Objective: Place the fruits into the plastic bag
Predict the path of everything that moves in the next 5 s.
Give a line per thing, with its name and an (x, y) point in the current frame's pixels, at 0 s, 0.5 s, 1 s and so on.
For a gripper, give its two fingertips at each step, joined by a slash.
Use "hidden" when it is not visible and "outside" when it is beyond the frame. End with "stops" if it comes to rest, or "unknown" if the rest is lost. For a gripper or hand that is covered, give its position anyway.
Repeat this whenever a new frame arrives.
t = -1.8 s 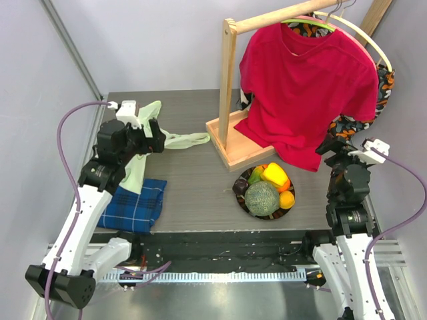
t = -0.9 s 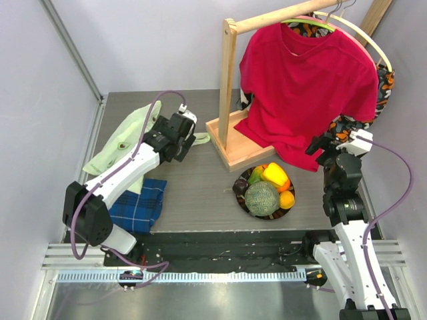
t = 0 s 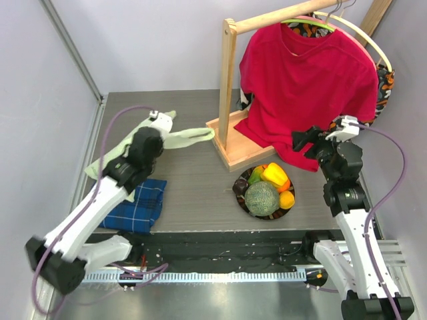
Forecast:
light green avocado-print plastic bag: (139, 151) (164, 151) (171, 151) (173, 152) (179, 158) (176, 169) (175, 173) (176, 174) (178, 173) (178, 160) (181, 154)
robot's left gripper: (145, 143)/(146, 143) (146, 142)/(146, 142) (154, 144)/(154, 144) (158, 146)/(159, 146) (165, 147)/(175, 156) (172, 135)/(190, 157) (189, 145)/(210, 151) (196, 154)/(213, 157) (204, 157)/(207, 158) (166, 147)/(166, 147) (136, 144)/(137, 144)
robot's right gripper: (294, 132)/(313, 135) (253, 132)/(263, 134) (211, 154)/(219, 159) (204, 152)/(210, 158) (203, 156)/(203, 156) (201, 162)/(201, 162) (204, 167)/(204, 167) (205, 171)/(205, 171) (213, 169)/(213, 169) (225, 160)/(225, 160) (237, 148)/(237, 148)

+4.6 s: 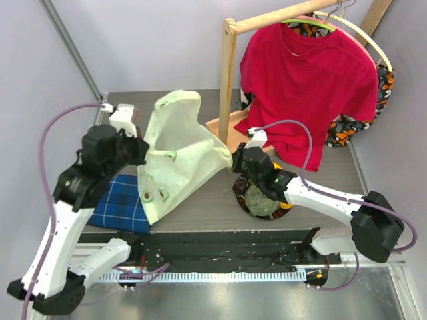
light green avocado-print plastic bag: (178, 155) (182, 155) (188, 160) stops
yellow bell pepper: (274, 175) hidden (274, 175) (274, 175) (274, 175) (274, 175) (274, 175) (274, 175) (274, 175) (274, 174) (253, 152)
robot's left gripper: (148, 144)/(148, 144) (148, 148)/(149, 148) (162, 150)/(162, 150) (157, 143)/(158, 143) (162, 148)/(162, 148) stops
robot's right gripper: (231, 156)/(231, 156) (235, 147)/(238, 147) (223, 143)/(239, 140) (245, 154)/(267, 153) (264, 163)/(290, 164) (266, 165)/(291, 168) (265, 169)/(290, 168) (264, 173)/(288, 168) (265, 176)/(285, 170) (265, 175)/(284, 169) (243, 153)/(261, 147)

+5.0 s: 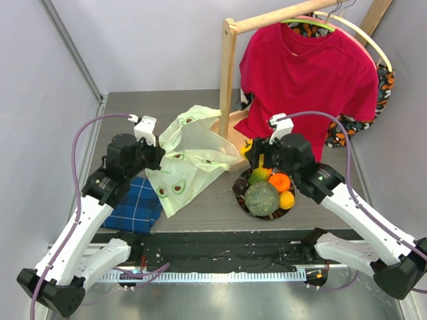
yellow bell pepper: (254, 152) (207, 147) (194, 148) (186, 154) hidden hidden hidden hidden hidden hidden hidden
robot's right gripper: (247, 153)/(265, 148) (201, 151)/(217, 142) (186, 142)/(202, 133) (176, 159)/(190, 151) (176, 167)/(192, 158) (176, 167)/(193, 157) (189, 156)/(206, 144) (237, 153)/(259, 145) (239, 178)/(254, 170) (235, 186)/(247, 176) (236, 185)/(245, 179)

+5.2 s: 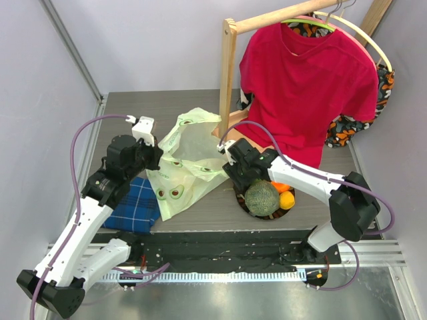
dark purple fruit: (240, 186) (239, 184) (238, 182) (239, 182) (238, 182) (234, 176) (217, 160) (193, 154) hidden hidden hidden
robot's right gripper: (236, 185)/(244, 178) (237, 177)/(239, 175) (233, 183)/(248, 171) (235, 182)/(251, 171) (236, 184)/(247, 176) (233, 181)/(244, 173) (216, 158)/(226, 150) (185, 160)/(196, 153) (176, 167)/(191, 157) (177, 166)/(192, 156) (207, 152)/(227, 142)

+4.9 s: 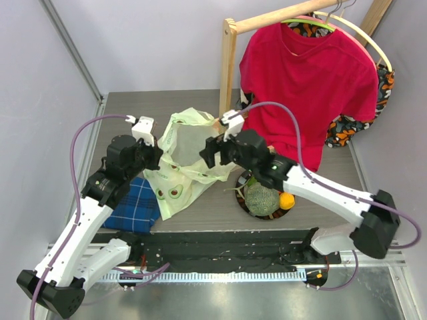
orange: (280, 183) (280, 183) (280, 183) (280, 183) (279, 182) (279, 182) (281, 173) (265, 161) (227, 157) (188, 154) (181, 158)
robot's right gripper: (201, 153)/(220, 143) (258, 162)/(282, 161) (284, 173)/(304, 178) (281, 176)/(298, 180) (280, 180)/(293, 183) (282, 179)/(290, 181) (288, 173)/(296, 175) (280, 148)/(287, 151) (229, 151)/(236, 151) (190, 149)/(197, 148) (183, 157)/(191, 155)

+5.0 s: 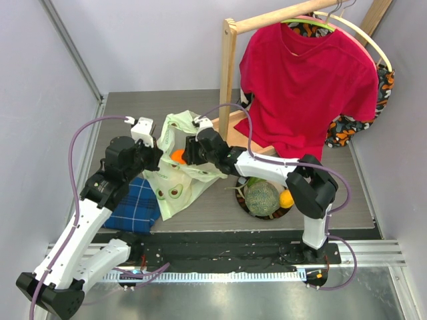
green netted melon: (262, 199) (262, 199) (262, 199) (262, 199) (262, 199) (263, 199) (263, 199) (262, 199) (253, 192) (248, 182) (260, 175)
robot's right gripper: (183, 157)/(192, 155) (180, 158)/(195, 154) (190, 159)/(207, 153) (224, 165)/(243, 159) (219, 194)/(233, 182) (224, 191)/(233, 182) (229, 184)/(230, 184) (230, 177)/(231, 176) (233, 168)/(234, 168) (247, 153)/(249, 153) (245, 141)/(247, 141)

